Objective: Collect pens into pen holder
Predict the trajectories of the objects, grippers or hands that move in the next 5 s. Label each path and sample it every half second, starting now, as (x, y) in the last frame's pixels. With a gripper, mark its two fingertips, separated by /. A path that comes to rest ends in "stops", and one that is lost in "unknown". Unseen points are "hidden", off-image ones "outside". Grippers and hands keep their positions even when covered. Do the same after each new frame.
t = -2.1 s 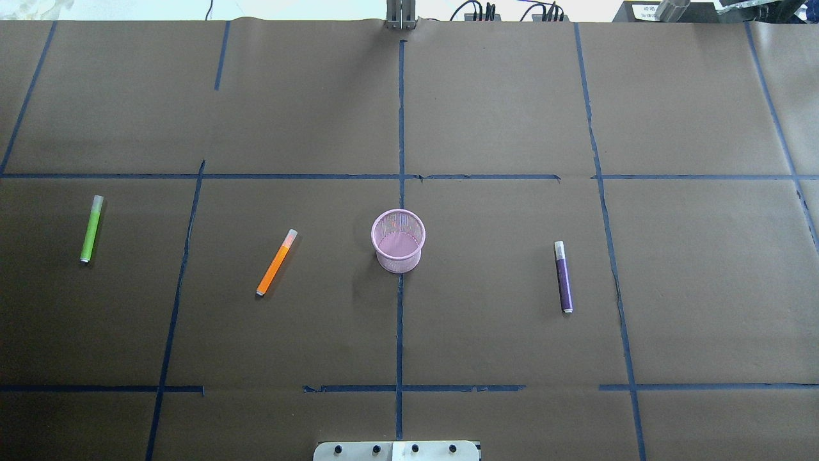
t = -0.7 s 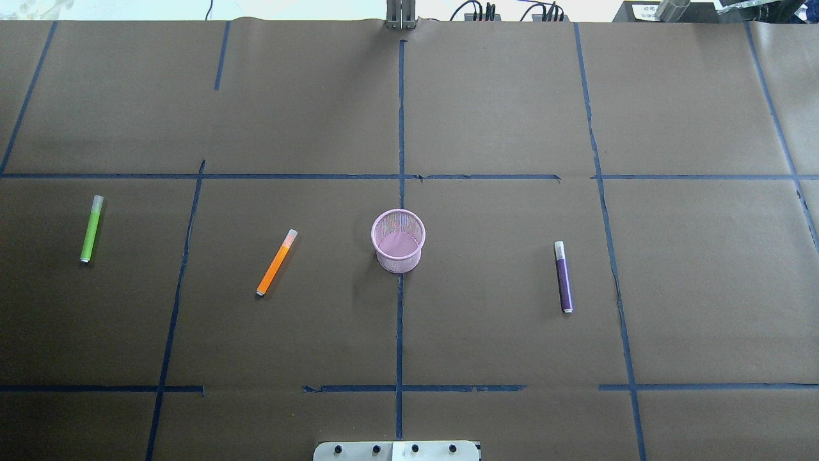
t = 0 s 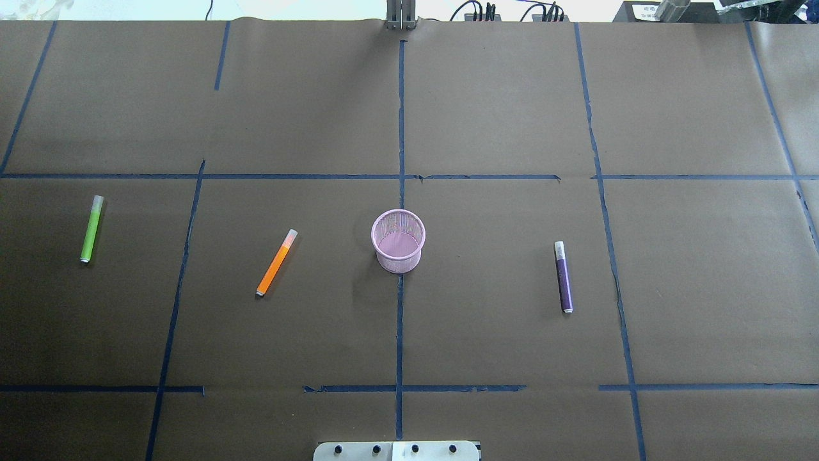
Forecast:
green pen: (92, 229) (92, 229) (92, 229) (92, 229) (92, 229) (92, 229) (92, 229) (101, 220) (117, 203) (142, 186) (256, 159)
robot's left gripper: outside outside/(35, 175) (55, 198)/(102, 200) (69, 205)/(113, 207) (68, 201)/(112, 204) (71, 201)/(116, 204) (78, 201)/(117, 203) (92, 203)/(109, 204) (101, 201)/(109, 202) (150, 153)/(158, 154) (258, 119)/(267, 121)

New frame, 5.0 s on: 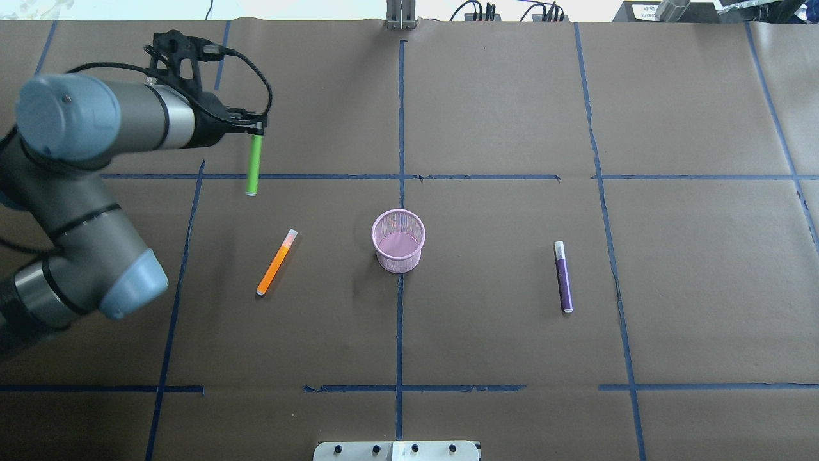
green pen: (255, 159) (319, 178) (347, 190) (387, 185) (391, 184) (390, 194) (399, 212) (406, 231) (396, 236) stops
robot's left gripper: (256, 119)/(264, 121) (310, 134)/(320, 134) (336, 151)/(346, 152) (380, 143)/(390, 144) (380, 138)/(389, 139) (380, 146)/(389, 147) (375, 151)/(397, 155) (369, 149)/(409, 159) (372, 149)/(411, 159) (362, 128)/(400, 138) (288, 129)/(323, 141)

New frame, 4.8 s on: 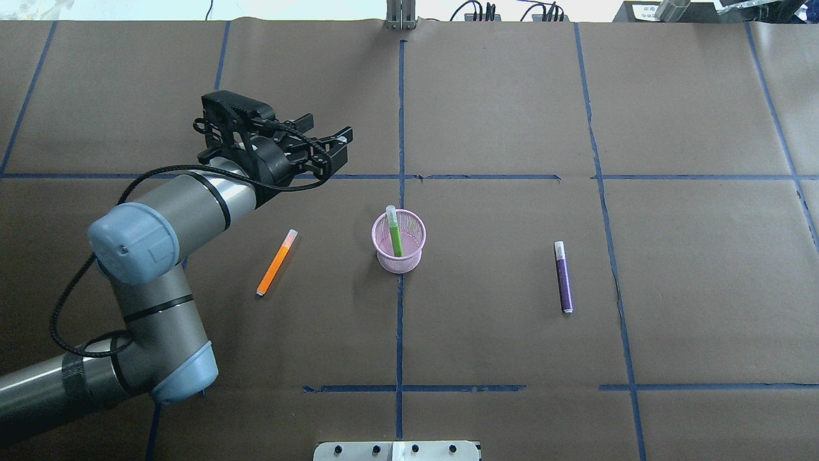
yellow pen: hidden hidden hidden hidden hidden hidden hidden hidden (802, 155) (731, 135) (627, 137)
robot's left gripper: (315, 121)/(351, 133) (266, 156)/(298, 167) (250, 181)/(287, 189) (246, 189)/(284, 196) (247, 189)/(284, 196) (247, 189)/(284, 196) (247, 189)/(285, 196) (247, 193)/(284, 201) (253, 221)/(289, 230) (255, 228)/(295, 240) (257, 229)/(296, 241)
robot's right gripper: outside outside outside outside outside outside outside outside (797, 137)/(804, 136) (730, 102)/(737, 101) (617, 105)/(625, 105)

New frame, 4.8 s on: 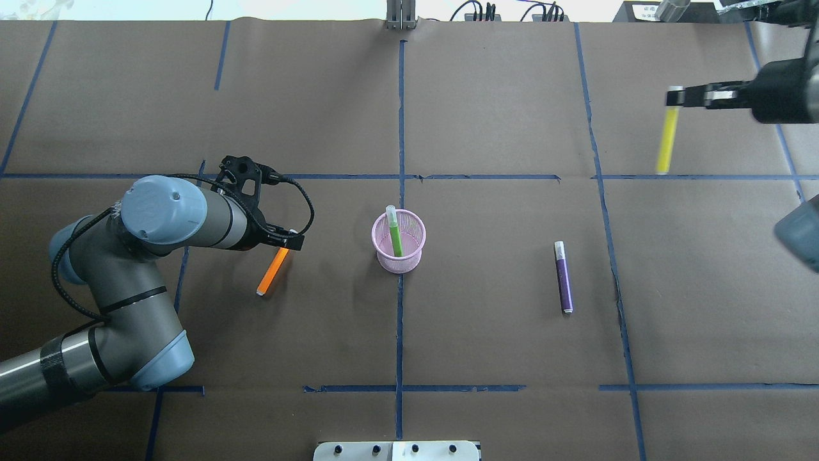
yellow pen: (668, 131) (562, 146) (466, 167) (413, 198) (412, 206) (408, 221) (399, 235) stops
robot's left gripper: (257, 228)/(296, 241) (258, 229)/(297, 242) (259, 229)/(298, 242) (260, 228)/(299, 241) (260, 228)/(299, 241) (260, 228)/(299, 241) (265, 233)/(304, 246) (274, 236)/(312, 249) (273, 237)/(310, 250) (284, 241)/(300, 247) (284, 242)/(297, 247)
robot's right gripper: (663, 100)/(670, 100) (547, 109)/(555, 109) (461, 141)/(470, 140) (407, 171)/(417, 170) (407, 179)/(417, 178) (397, 192)/(426, 187) (383, 201)/(435, 191) (406, 194)/(457, 185) (445, 176)/(497, 172) (460, 168)/(511, 165) (468, 159)/(519, 158)

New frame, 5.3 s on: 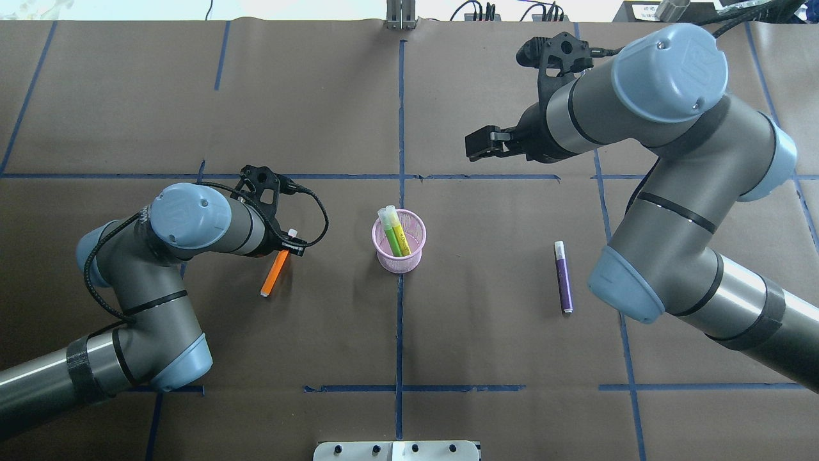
orange pen: (279, 262) (290, 236) (302, 209) (327, 195) (355, 183) (379, 184) (402, 190) (400, 192) (403, 208) (410, 229) (413, 238)
robot's left gripper: (285, 242)/(295, 245) (291, 224)/(300, 227) (307, 183)/(316, 185) (336, 143)/(344, 144) (355, 147)/(361, 148) (394, 161)/(399, 163) (404, 164)/(409, 165) (400, 165)/(406, 166) (403, 176)/(409, 178) (396, 179)/(416, 185) (386, 167)/(417, 177)
robot's right gripper: (472, 156)/(524, 155) (497, 149)/(550, 151) (551, 165)/(602, 166) (574, 180)/(625, 183) (572, 180)/(623, 184) (571, 181)/(622, 185) (569, 183)/(620, 187) (566, 184)/(617, 188) (567, 184)/(618, 188) (566, 184)/(617, 188) (557, 198)/(608, 202)

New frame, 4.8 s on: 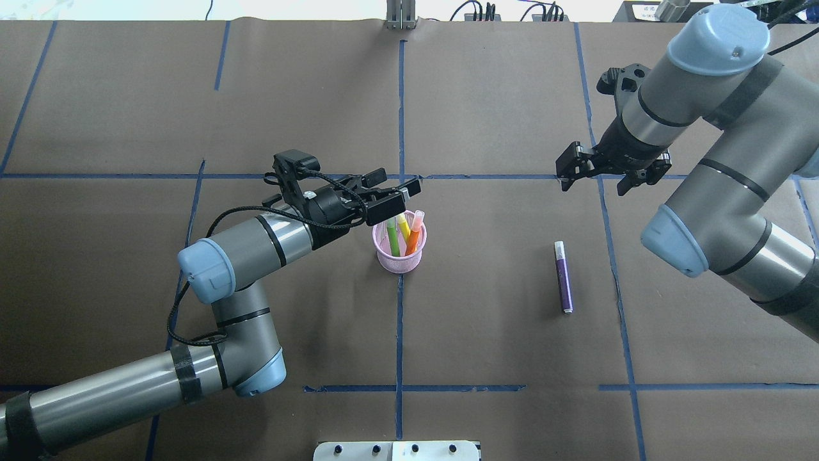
purple pen: (563, 277) (563, 277) (563, 277) (563, 277) (563, 277) (563, 277) (553, 264) (524, 223) (496, 182) (434, 189) (414, 201)
robot's left gripper: (388, 173)/(418, 184) (380, 149)/(414, 158) (346, 128)/(382, 136) (336, 127)/(372, 135) (329, 126)/(365, 135) (323, 125)/(359, 133) (318, 126)/(353, 134) (253, 126)/(287, 132) (173, 134)/(206, 143) (135, 140)/(170, 153) (118, 144)/(153, 157)
robot's right gripper: (563, 190)/(614, 194) (543, 215)/(593, 219) (531, 238)/(578, 241) (542, 252)/(588, 255) (542, 259)/(582, 262) (549, 261)/(569, 262) (552, 259)/(561, 260) (539, 231)/(549, 231) (496, 162)/(506, 163) (419, 164)/(430, 163) (408, 182)/(419, 180)

